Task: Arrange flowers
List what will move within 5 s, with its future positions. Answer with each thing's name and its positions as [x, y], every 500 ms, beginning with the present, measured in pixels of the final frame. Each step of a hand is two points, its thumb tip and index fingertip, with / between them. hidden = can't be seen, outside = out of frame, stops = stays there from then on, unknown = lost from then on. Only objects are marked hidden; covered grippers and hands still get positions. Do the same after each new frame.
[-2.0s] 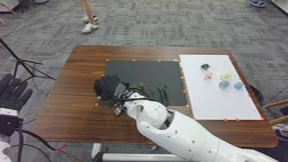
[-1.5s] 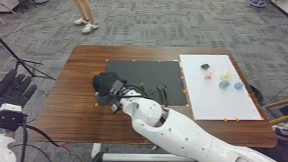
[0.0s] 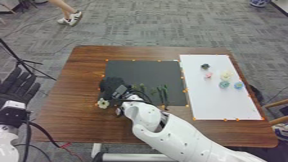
small white flower: [103, 104] hidden hidden hidden hidden hidden [109, 97] stops
left robot hand: [0, 80]/[18, 69] [0, 81]/[16, 70] [0, 81]/[18, 70] [0, 81]/[19, 70] [0, 82]/[12, 71] [0, 83]/[5, 71] [0, 85]/[1, 73] [0, 89]/[0, 78] stops
right robot hand: [105, 98]/[101, 90] [98, 110]/[89, 105] [100, 111]/[92, 104] [102, 111]/[95, 104] [124, 91]/[121, 82] [147, 71]/[147, 61] [172, 66]/[173, 56] [202, 83]/[202, 76] [215, 91]/[215, 86] [219, 91]/[221, 85] [220, 90]/[222, 84]

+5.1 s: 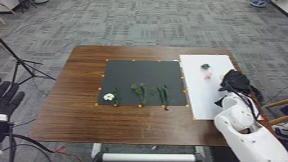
pale teal flower: hidden hidden [126, 68] [118, 76] [115, 81] [115, 84] stops
left robot hand: [0, 90]/[0, 79] [0, 88]/[5, 78] [0, 85]/[9, 77] [3, 81]/[23, 74] [9, 77]/[31, 70] [13, 75]/[35, 68] stops
right robot hand: [220, 90]/[222, 84] [178, 80]/[177, 75] [137, 70]/[133, 66] [120, 77]/[116, 73] [117, 81]/[113, 78] [117, 85]/[113, 81] [117, 87]/[113, 83] [116, 86]/[112, 81] [116, 85]/[112, 79] [117, 85]/[113, 78] [116, 84]/[113, 76]

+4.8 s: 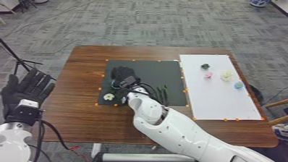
blue flower: [238, 85] [238, 85] [238, 85] hidden hidden hidden hidden hidden [243, 89] [242, 90] [228, 86]
left robot hand: [13, 75]/[35, 69] [12, 76]/[34, 70] [2, 80]/[19, 72] [0, 81]/[12, 73] [0, 83]/[8, 73] [0, 83]/[6, 73] [0, 83]/[9, 74] [0, 82]/[10, 74] [0, 82]/[10, 74] [0, 82]/[10, 74] [0, 83]/[7, 73]
right robot hand: [116, 85]/[112, 77] [117, 82]/[114, 73] [157, 69]/[157, 59] [189, 75]/[191, 65] [216, 87]/[219, 77] [234, 93]/[237, 85] [237, 91]/[237, 85] [240, 89]/[241, 84] [242, 89]/[243, 84] [243, 91]/[242, 86] [230, 86]/[228, 82]

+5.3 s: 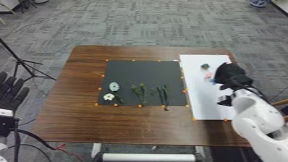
blue flower: [214, 81] [161, 77] [137, 74] [137, 80] [137, 84] stops
left robot hand: [0, 83]/[4, 73] [0, 82]/[9, 72] [0, 80]/[14, 71] [0, 79]/[15, 70] [0, 80]/[14, 70] [0, 81]/[11, 71] [0, 84]/[3, 74] [0, 85]/[1, 75] [0, 84]/[1, 74] stops
right robot hand: [216, 82]/[215, 78] [164, 77]/[162, 74] [141, 74]/[138, 70] [141, 80]/[137, 76] [141, 84]/[137, 79] [146, 83]/[142, 78] [184, 77]/[182, 72] [201, 77]/[200, 71] [204, 80]/[203, 73] [206, 81]/[207, 75] [201, 81]/[201, 76]

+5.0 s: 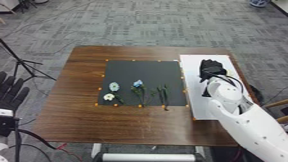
pink flower: hidden [166, 69] [156, 77] [147, 81] [149, 85] stops
large cream flower: [226, 76] [226, 76] [226, 76] [226, 76] [226, 76] hidden hidden hidden hidden hidden [198, 64]
left robot hand: [0, 83]/[3, 73] [0, 81]/[9, 72] [0, 80]/[11, 71] [0, 80]/[13, 70] [0, 80]/[14, 71] [0, 81]/[12, 73] [0, 83]/[15, 73] [0, 83]/[16, 73] stops
right robot hand: [201, 81]/[201, 76] [170, 71]/[167, 66] [159, 79]/[156, 74] [151, 84]/[148, 77] [151, 80]/[149, 72] [196, 78]/[194, 71] [212, 84]/[211, 78] [217, 84]/[217, 79] [220, 82]/[222, 76] [218, 78]/[220, 72] [204, 70]/[203, 64]

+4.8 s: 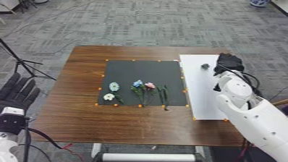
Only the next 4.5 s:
large cream flower: hidden [185, 69] [162, 79] [160, 83] [161, 81] [163, 80] stops
left robot hand: [0, 83]/[18, 74] [0, 84]/[19, 74] [0, 83]/[20, 73] [1, 81]/[21, 73] [1, 81]/[21, 73] [1, 81]/[21, 74] [0, 82]/[20, 75] [1, 83]/[20, 76] [3, 81]/[23, 74] [6, 81]/[26, 75]
right robot hand: [215, 75]/[216, 69] [186, 71]/[183, 66] [165, 81]/[160, 76] [161, 85]/[157, 79] [162, 84]/[159, 77] [164, 83]/[162, 73] [170, 75]/[171, 65] [180, 72]/[182, 63] [194, 73]/[194, 67] [200, 71]/[200, 66]

